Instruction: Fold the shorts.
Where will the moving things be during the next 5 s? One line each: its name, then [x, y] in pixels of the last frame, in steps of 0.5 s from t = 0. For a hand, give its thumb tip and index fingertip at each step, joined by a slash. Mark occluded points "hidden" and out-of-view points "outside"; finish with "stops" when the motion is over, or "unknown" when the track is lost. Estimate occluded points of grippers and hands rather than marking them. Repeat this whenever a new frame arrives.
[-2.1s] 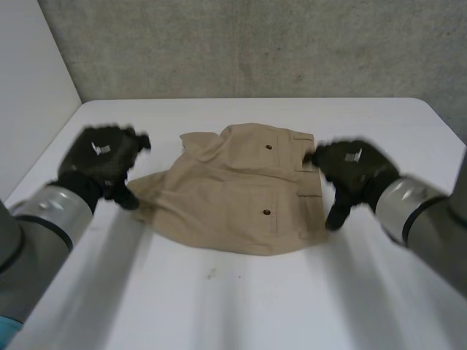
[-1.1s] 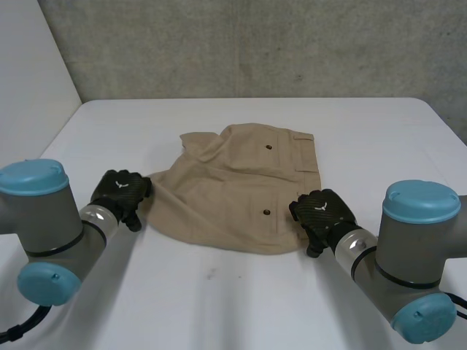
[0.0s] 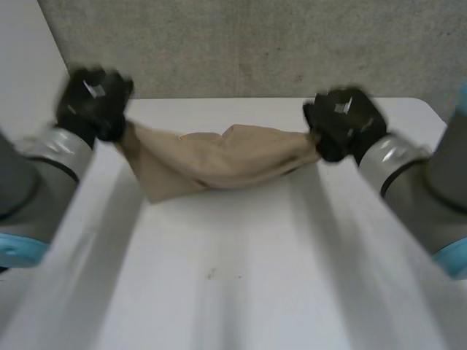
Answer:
khaki shorts: [217, 159] [226, 153] [236, 172] [239, 186] [238, 183] [234, 178] [232, 184] [229, 195] [228, 194] [227, 186] [225, 164]
left robot hand: [117, 137]/[130, 98] [99, 69]/[102, 43] [135, 101]/[140, 53] [199, 220]/[207, 171] [225, 261]/[233, 223] [193, 226]/[205, 194] [152, 212]/[169, 176] [149, 239]/[164, 191] [148, 247]/[159, 198] [139, 207]/[149, 179] [111, 156]/[132, 119]
right robot hand: [323, 155]/[309, 124] [330, 87]/[318, 54] [327, 117]/[313, 71] [335, 193]/[315, 154] [338, 210]/[316, 185] [333, 202]/[317, 182] [324, 216]/[313, 196] [316, 251]/[300, 220] [319, 257]/[299, 222] [322, 213]/[306, 189] [343, 140]/[325, 114]

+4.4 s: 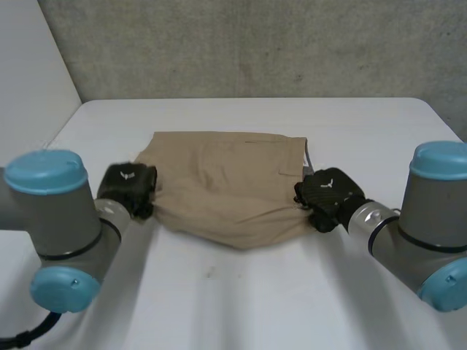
khaki shorts: [228, 187] [223, 179] [233, 108] [231, 150] [228, 192] [228, 192] [229, 190] [229, 187] [233, 181] [244, 200] [247, 194]
left robot hand: [147, 214]/[154, 190] [107, 177]/[130, 139] [128, 73]/[141, 40] [135, 156]/[148, 119] [142, 239]/[155, 198] [144, 284]/[155, 245] [144, 259]/[158, 230] [142, 244]/[155, 217] [118, 211]/[137, 176] [139, 200]/[160, 167] [151, 211]/[171, 166]
right robot hand: [317, 226]/[301, 203] [344, 162]/[325, 136] [336, 54]/[325, 26] [332, 141]/[323, 117] [328, 227]/[320, 209] [328, 232]/[321, 214] [327, 233]/[320, 216] [330, 229]/[323, 211] [345, 209]/[333, 190] [348, 204]/[335, 184] [345, 206]/[334, 187]

